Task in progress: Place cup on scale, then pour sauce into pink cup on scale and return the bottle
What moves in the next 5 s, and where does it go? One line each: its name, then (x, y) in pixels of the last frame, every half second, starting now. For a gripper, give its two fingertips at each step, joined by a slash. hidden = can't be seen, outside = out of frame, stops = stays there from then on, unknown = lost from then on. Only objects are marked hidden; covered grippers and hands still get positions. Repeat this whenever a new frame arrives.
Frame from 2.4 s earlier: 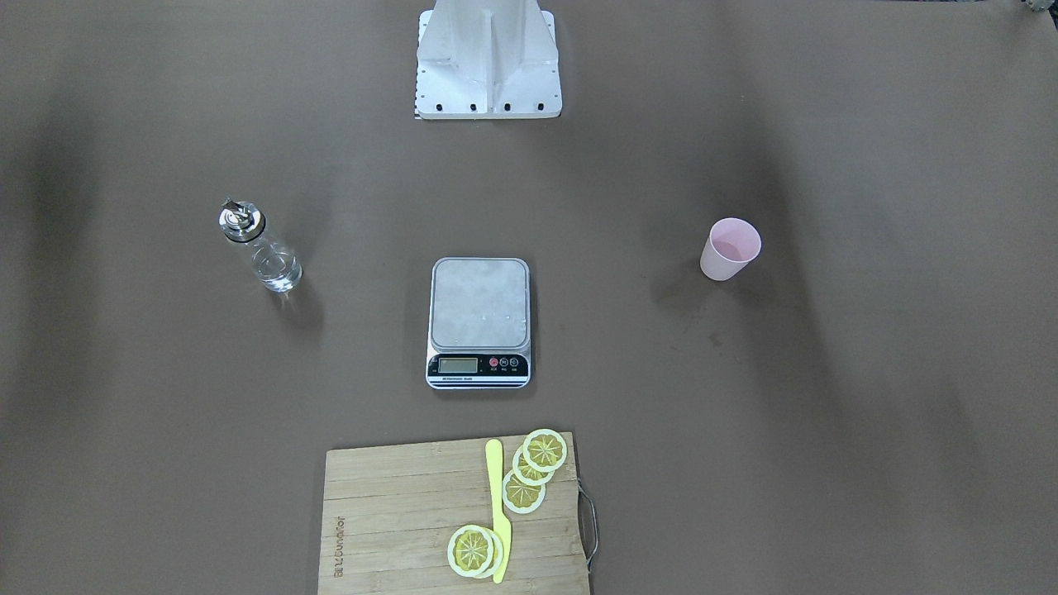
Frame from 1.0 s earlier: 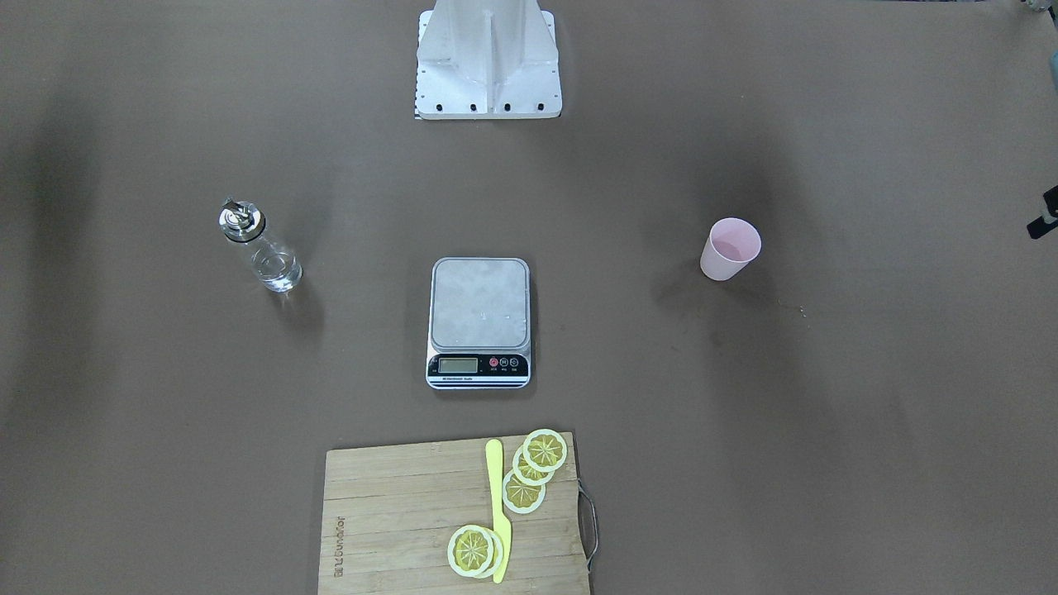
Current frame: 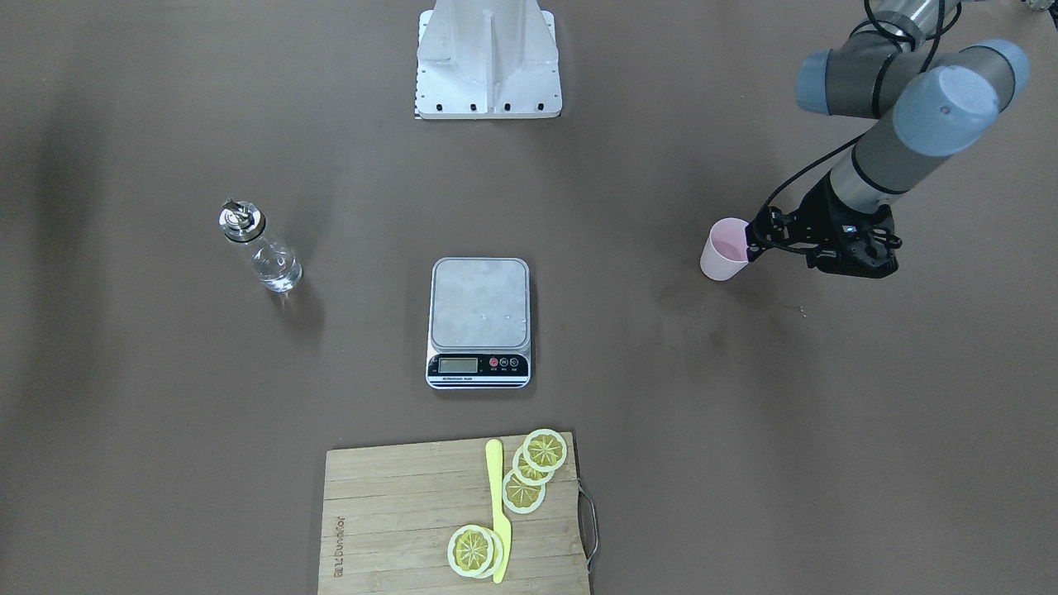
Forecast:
pink plastic cup: (729, 250) (729, 250) (707, 251) (634, 257) (560, 263) (497, 269) (481, 278) (473, 283) stops
robot's left gripper: (806, 261)/(751, 255) (784, 250)/(732, 243) (769, 247)/(739, 243) (727, 249)/(726, 249) (618, 241)/(617, 241) (520, 267)/(518, 267) (501, 277)/(499, 277) (525, 277)/(487, 277) (629, 263)/(568, 262) (678, 262)/(615, 262) (697, 261)/(635, 263)
robot's right gripper: outside outside outside outside outside outside (59, 169)/outside (104, 163)/(38, 200) (192, 155)/(130, 192) (188, 172)/(131, 212) (190, 224)/(149, 264)

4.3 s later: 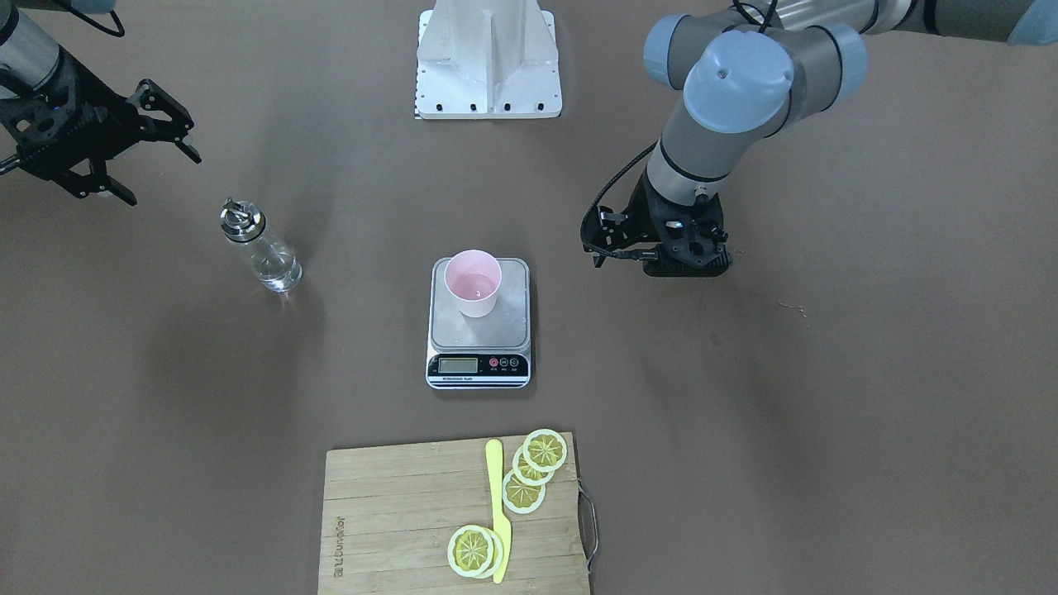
clear glass bottle with metal spout: (261, 246) (261, 246) (261, 246) (261, 246) (261, 246) (261, 246) (261, 246) (261, 252) (261, 263) (275, 271) (342, 262)
robot's left gripper: (662, 261)/(601, 260) (692, 262)/(629, 263) (699, 259)/(636, 262) (701, 258)/(638, 261) (702, 259)/(638, 261) (703, 260)/(640, 262) (704, 260)/(641, 263) (704, 257)/(641, 260) (703, 255)/(640, 259) (714, 259)/(649, 262) (737, 264)/(673, 268)
robot's right gripper: (196, 161)/(136, 200) (189, 195)/(139, 237) (199, 237)/(161, 280) (205, 221)/(165, 271) (236, 220)/(197, 265) (280, 223)/(242, 264) (290, 243)/(250, 284) (294, 252)/(255, 290) (294, 261)/(263, 290) (307, 288)/(270, 314) (368, 281)/(326, 301)

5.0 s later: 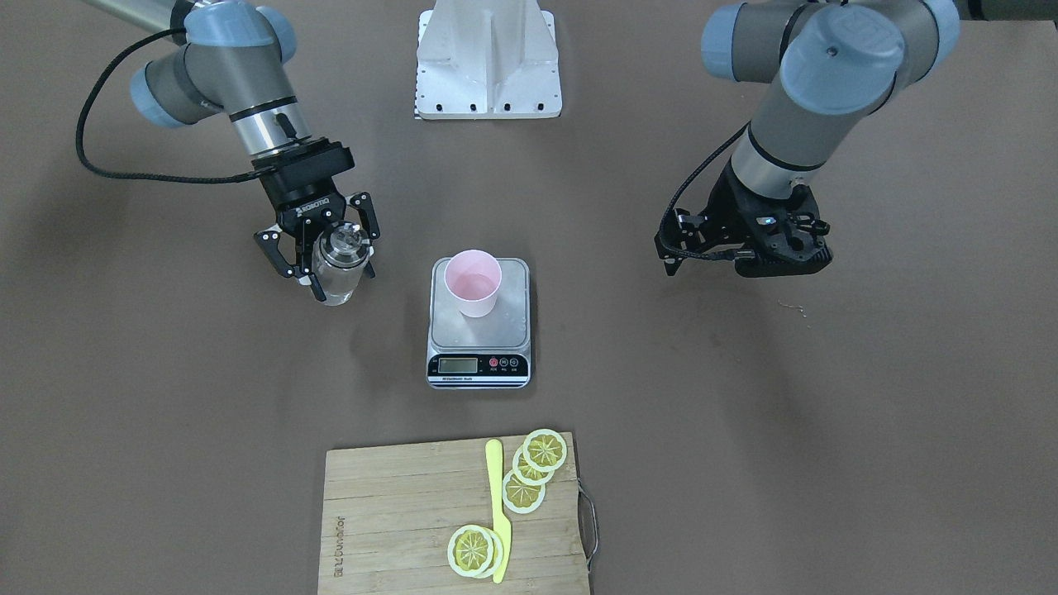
clear glass bottle with metal spout: (342, 263) (347, 253) (351, 243) (357, 241) (364, 246) (370, 252) (370, 254) (369, 257) (369, 262) (370, 268) (371, 274)
robot's left gripper: (737, 264)/(672, 268) (749, 267)/(684, 269) (780, 268)/(715, 269) (791, 268)/(726, 269) (794, 268)/(729, 269) stops
robot's right gripper: (366, 282)/(324, 302) (371, 271)/(331, 286) (360, 258)/(328, 275) (353, 253)/(325, 269) (358, 260)/(330, 276) (369, 265)/(342, 281) (356, 261)/(331, 278) (356, 267)/(338, 286) (357, 270)/(342, 291) (349, 274)/(340, 297) (355, 283)/(351, 308)

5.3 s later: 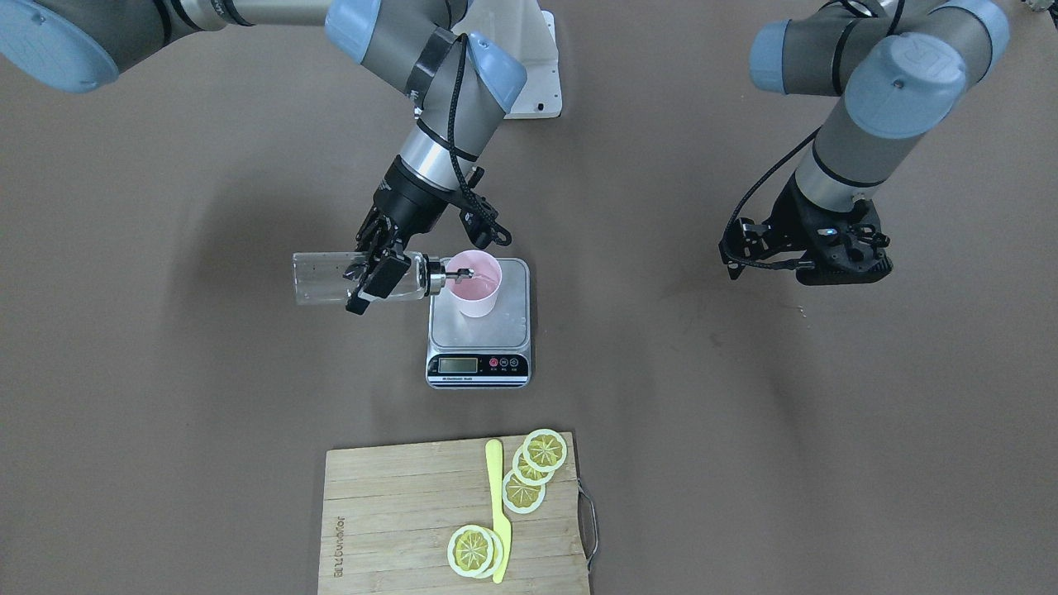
clear glass bottle with metal spout: (372, 278) (370, 274) (368, 270) (329, 265) (244, 259) (154, 260) (41, 289) (35, 294) (33, 298) (37, 299) (42, 301)
robot's right gripper: (349, 285)/(351, 313) (346, 284)/(348, 310) (356, 280)/(339, 300) (356, 273)/(324, 291) (307, 257)/(262, 276) (191, 274)/(140, 298) (87, 300)/(37, 328) (57, 294)/(9, 323) (70, 302)/(24, 334) (77, 307)/(34, 338) (82, 307)/(39, 338)

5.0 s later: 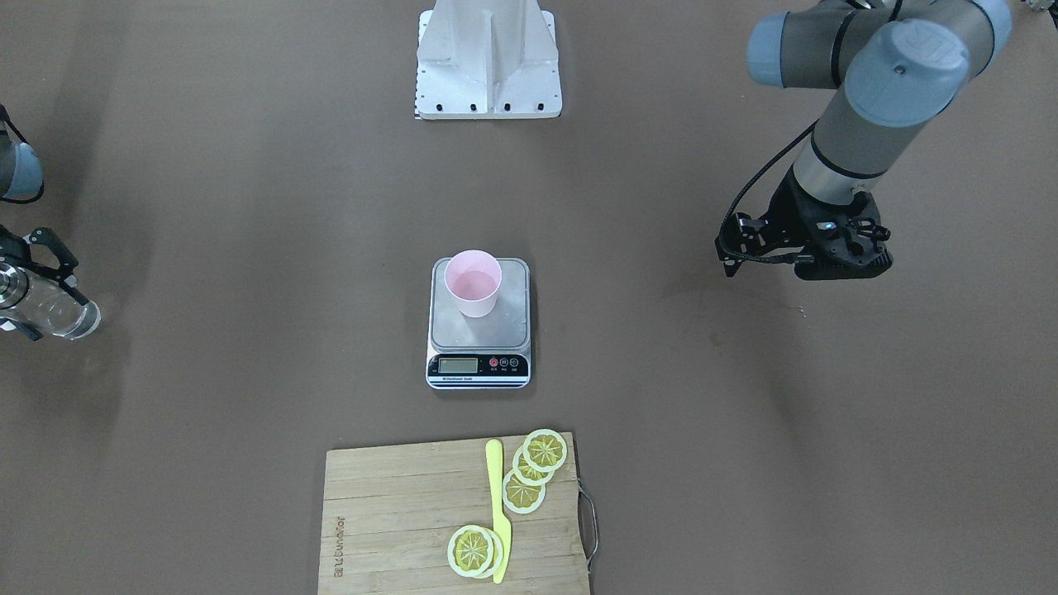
robot's left gripper: (796, 267)/(731, 269) (796, 267)/(731, 269) (795, 267)/(731, 269) (795, 267)/(731, 269) (795, 266)/(731, 268) (797, 265)/(732, 268) (810, 268)/(745, 271) (882, 281)/(812, 281) (1012, 283)/(935, 276) outside/(994, 241) outside/(1052, 227)
robot's right gripper: (81, 307)/(39, 338) (86, 306)/(45, 336) (87, 304)/(45, 334) (89, 283)/(33, 326) (55, 250)/outside outside outside outside outside outside outside

